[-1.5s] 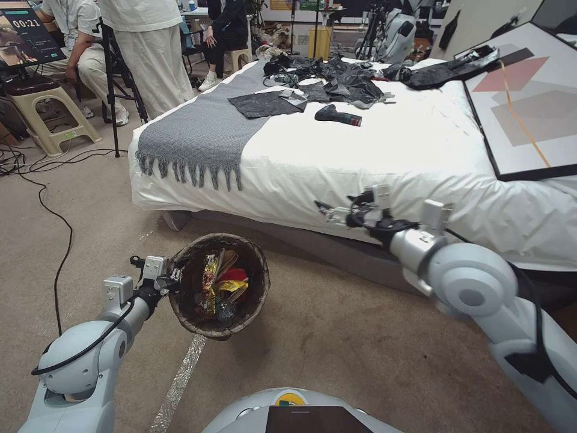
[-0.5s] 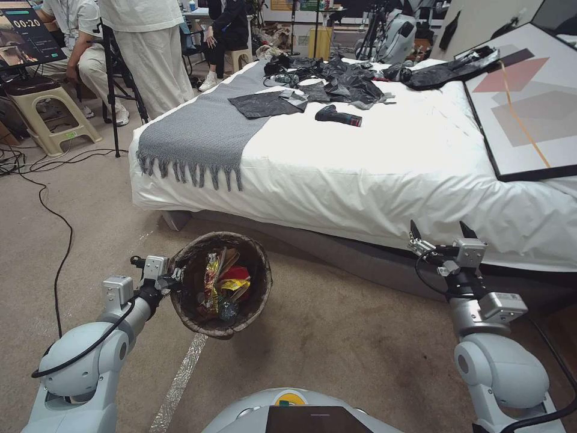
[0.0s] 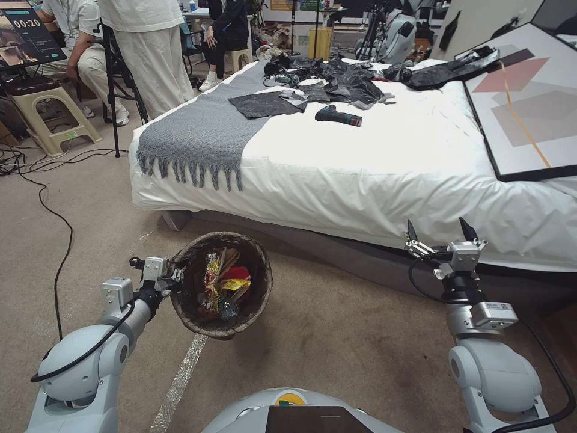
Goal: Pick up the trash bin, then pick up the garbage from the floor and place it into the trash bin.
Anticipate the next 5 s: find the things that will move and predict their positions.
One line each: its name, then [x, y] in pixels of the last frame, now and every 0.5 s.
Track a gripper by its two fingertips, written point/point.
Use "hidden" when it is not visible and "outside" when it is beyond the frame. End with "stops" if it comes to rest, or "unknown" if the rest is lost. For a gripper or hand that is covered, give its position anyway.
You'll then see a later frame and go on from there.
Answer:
robot's right gripper: [464, 219]/[412, 220] [462, 220]/[411, 221] [462, 221]/[411, 222] [459, 222]/[409, 223] [457, 223]/[407, 224] [455, 224]/[406, 225] [454, 223]/[405, 225] [453, 224]/[404, 226] [452, 225]/[403, 226] stops

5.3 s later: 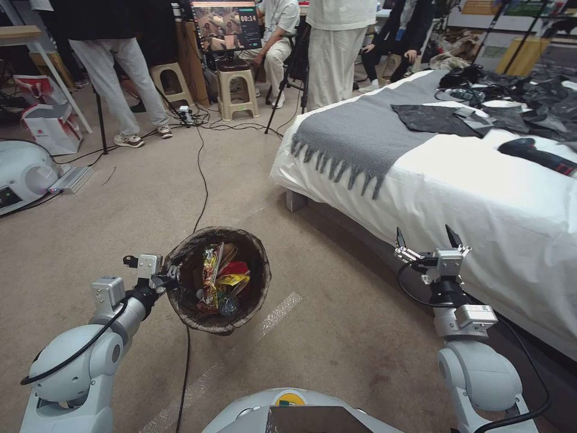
trash bin with black liner: [218, 281] [218, 280] [219, 280] [219, 280] [218, 279] [220, 278] [221, 278] [223, 275] [226, 272] [227, 271] [227, 279]
robot's left gripper: [185, 254]/[185, 254] [185, 254]/[185, 254] [186, 253]/[186, 253] [186, 253]/[186, 253] [185, 253]/[185, 253] [187, 253]/[187, 253] [187, 253]/[187, 253] [189, 252]/[189, 252] [193, 250]/[193, 250] [197, 250]/[197, 250] [193, 263]/[193, 263]
robot's right gripper: [448, 226]/[400, 228] [447, 228]/[399, 229] [444, 228]/[398, 230] [444, 227]/[397, 229] [442, 228]/[396, 230] [441, 228]/[395, 230] [438, 229]/[393, 231] [438, 229]/[393, 231] [440, 229]/[394, 231] [429, 225]/[385, 229] [421, 226]/[379, 229]

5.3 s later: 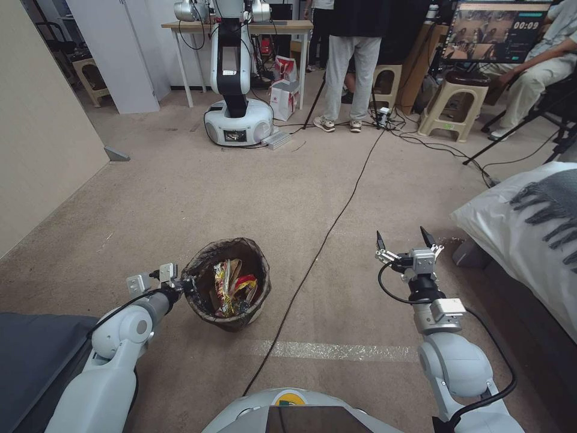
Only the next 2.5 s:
robot's left gripper: [199, 270]/[199, 270] [206, 272]/[207, 272] [192, 272]/[207, 270] [157, 239]/[194, 240] [126, 252]/[172, 250] [120, 278]/[168, 275]
robot's right gripper: [422, 228]/[380, 231] [421, 231]/[379, 234] [420, 232]/[379, 235] [430, 232]/[387, 232] [450, 252]/[404, 246] [448, 265]/[402, 259]

